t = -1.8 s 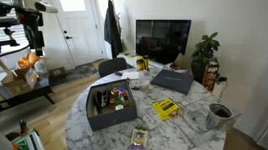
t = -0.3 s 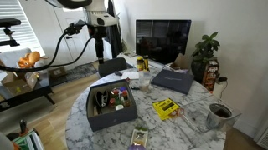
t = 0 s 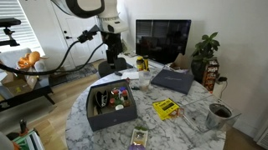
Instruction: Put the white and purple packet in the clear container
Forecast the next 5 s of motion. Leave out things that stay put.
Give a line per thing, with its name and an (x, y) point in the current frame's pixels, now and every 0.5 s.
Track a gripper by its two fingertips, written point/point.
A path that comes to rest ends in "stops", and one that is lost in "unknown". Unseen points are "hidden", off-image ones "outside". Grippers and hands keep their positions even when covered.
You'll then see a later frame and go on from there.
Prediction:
gripper: (114, 69)/(116, 60) (133, 100)/(139, 89) (135, 113)/(143, 101) (122, 129)/(130, 116) (120, 126)/(126, 115) (123, 126)/(128, 113) (140, 122)/(143, 109) (150, 128)/(150, 119) (150, 133)/(150, 125) (143, 134)/(143, 126) (140, 133)/(140, 124)

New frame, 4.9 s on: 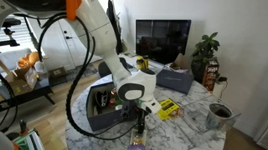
white and purple packet: (138, 140) (138, 139) (141, 135) (146, 120) (151, 103) (162, 89) (174, 85) (202, 88) (209, 102) (209, 115) (203, 115)
gripper: (140, 133)/(140, 123) (140, 133)/(140, 126) (142, 130)/(141, 125) (152, 110)/(152, 105) (151, 100)/(152, 95) (166, 81)/(168, 76) (174, 80)/(177, 74) (202, 79)/(205, 72) (221, 96)/(225, 88) (214, 106)/(218, 99) (204, 106)/(208, 100)

